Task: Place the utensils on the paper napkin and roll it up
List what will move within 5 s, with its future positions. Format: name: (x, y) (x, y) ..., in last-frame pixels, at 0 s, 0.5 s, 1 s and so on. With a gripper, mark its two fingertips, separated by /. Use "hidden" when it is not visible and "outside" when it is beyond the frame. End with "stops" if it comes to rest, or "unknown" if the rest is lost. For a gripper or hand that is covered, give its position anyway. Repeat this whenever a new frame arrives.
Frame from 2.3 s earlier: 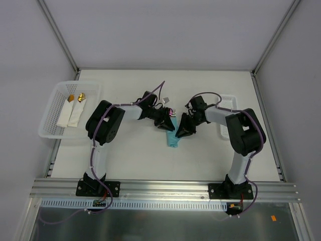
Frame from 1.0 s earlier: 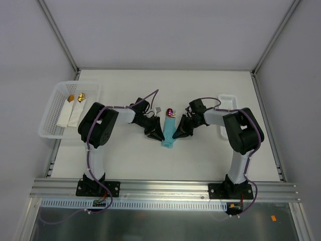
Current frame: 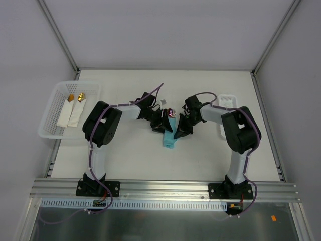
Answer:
robot's right gripper: (176, 139)/(176, 139) (176, 139)/(176, 139) (177, 139)/(177, 139) (190, 133)/(193, 135) (179, 124)/(186, 130) (175, 128)/(179, 132) (176, 132)/(176, 132) (176, 133)/(176, 133) (176, 132)/(176, 132) (175, 128)/(175, 128) (174, 127)/(174, 127)

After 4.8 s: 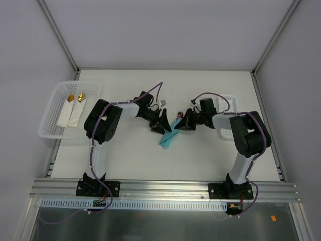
teal napkin roll with utensils: (171, 132) (172, 130) (172, 129) (172, 128) (172, 127) (171, 125) (170, 124) (169, 118) (167, 113) (165, 117) (164, 116)
robot's left gripper: (166, 134)/(172, 131) (167, 134)/(172, 131) (168, 133)/(171, 129) (171, 131)/(172, 125) (171, 131)/(173, 124) (170, 131)/(171, 125) (169, 125)/(169, 124) (168, 120)/(168, 119) (166, 116)/(166, 117) stops
robot's right gripper: (175, 128)/(175, 128) (174, 125)/(174, 125) (173, 124)/(173, 124) (172, 122)/(172, 122) (172, 122)/(172, 122) (171, 122)/(171, 122) (172, 120)/(172, 120) (171, 116)/(174, 120) (172, 108)/(175, 112) (166, 107)/(171, 111) (165, 109)/(166, 110)

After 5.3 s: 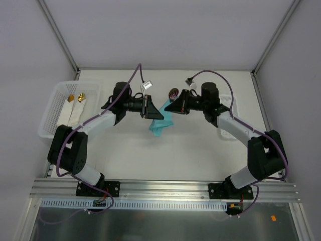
teal napkin roll with utensils: (164, 115) (162, 114) (161, 112) (157, 104) (155, 104) (155, 103) (154, 102) (154, 101) (154, 100) stops
robot's left gripper: (164, 117)/(164, 118) (162, 122)/(163, 123) (161, 124)/(161, 124) (157, 115)/(157, 115) (155, 116)/(156, 116) (155, 115)/(156, 115) (154, 114)/(155, 114) (155, 113)/(156, 113) (156, 112)/(157, 112) (157, 111)/(157, 111) (157, 109)/(158, 109)
robot's right gripper: (165, 109)/(165, 109) (165, 107)/(165, 107) (163, 106)/(164, 106) (172, 102)/(174, 103) (162, 108)/(164, 109) (158, 110)/(161, 112) (154, 108)/(158, 111) (155, 110)/(160, 113) (153, 112)/(157, 114) (153, 112)/(156, 113) (155, 115)/(159, 115)

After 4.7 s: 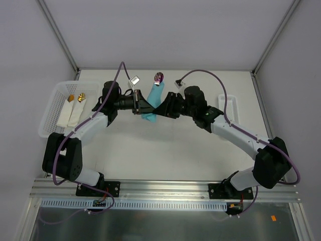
teal napkin roll with utensils: (153, 99) (155, 97) (152, 95) (151, 96) (151, 97) (151, 98) (152, 98) (156, 99) (155, 99) (150, 97) (143, 96)
robot's left gripper: (157, 110)/(157, 110) (158, 109)/(158, 109) (154, 107)/(154, 107) (153, 109)/(153, 109) (154, 110)/(154, 110) (154, 113)/(155, 113) (155, 112)/(156, 112) (152, 114)/(154, 116) (144, 110)/(146, 113) (145, 108)/(143, 105) (146, 108)/(141, 97)
robot's right gripper: (153, 112)/(157, 113) (156, 115)/(160, 115) (167, 115)/(170, 115) (157, 109)/(160, 110) (153, 106)/(156, 108) (150, 104)/(154, 107) (151, 104)/(152, 105) (154, 108)/(154, 108) (156, 102)/(156, 102) (150, 101)/(150, 101) (143, 101)/(143, 101)

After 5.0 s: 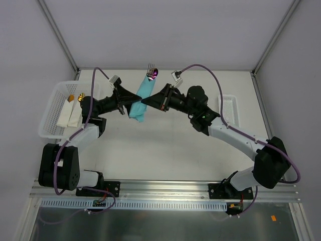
teal napkin roll with utensils: (143, 96) (148, 94) (154, 92) (157, 99) (158, 105) (160, 107) (162, 108) (164, 108) stops
robot's left gripper: (146, 108)/(141, 97) (144, 107)/(140, 100) (130, 96)/(133, 101) (131, 101)/(139, 115) (141, 107)/(147, 121) (149, 109)/(153, 121) (152, 109)/(156, 119) (152, 109)/(156, 119) (153, 109)/(156, 118) (151, 111)/(154, 121) (146, 115)/(148, 123)
robot's right gripper: (143, 101)/(143, 101) (142, 102)/(142, 102) (149, 98)/(149, 98) (156, 103)/(157, 103) (156, 108)/(156, 109) (156, 111)/(157, 111) (155, 115)/(155, 115) (155, 114)/(156, 114) (156, 114)/(157, 114) (157, 114)/(157, 115) (160, 114)/(160, 114)

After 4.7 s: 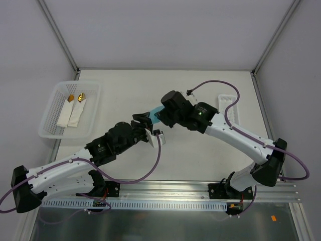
teal napkin roll with utensils: (166, 109) (166, 109) (166, 107) (162, 99) (149, 98) (146, 96) (143, 96) (142, 95) (143, 95) (141, 96) (127, 96)
robot's left gripper: (149, 113)/(152, 123) (143, 114)/(147, 125) (129, 100)/(140, 115) (134, 106)/(137, 105) (141, 105)/(136, 94) (144, 102)/(137, 92) (146, 105)/(139, 96) (144, 104)/(140, 100) (141, 104)/(140, 101) (140, 107)/(139, 107) (127, 107)/(128, 108)
robot's right gripper: (158, 114)/(158, 115) (162, 114)/(162, 114) (166, 109)/(166, 109) (159, 102)/(159, 102) (148, 103)/(148, 103) (144, 102)/(144, 101) (141, 100)/(141, 100) (141, 99)/(141, 99) (143, 98)/(143, 98) (141, 100)/(142, 99) (143, 99)/(152, 95)

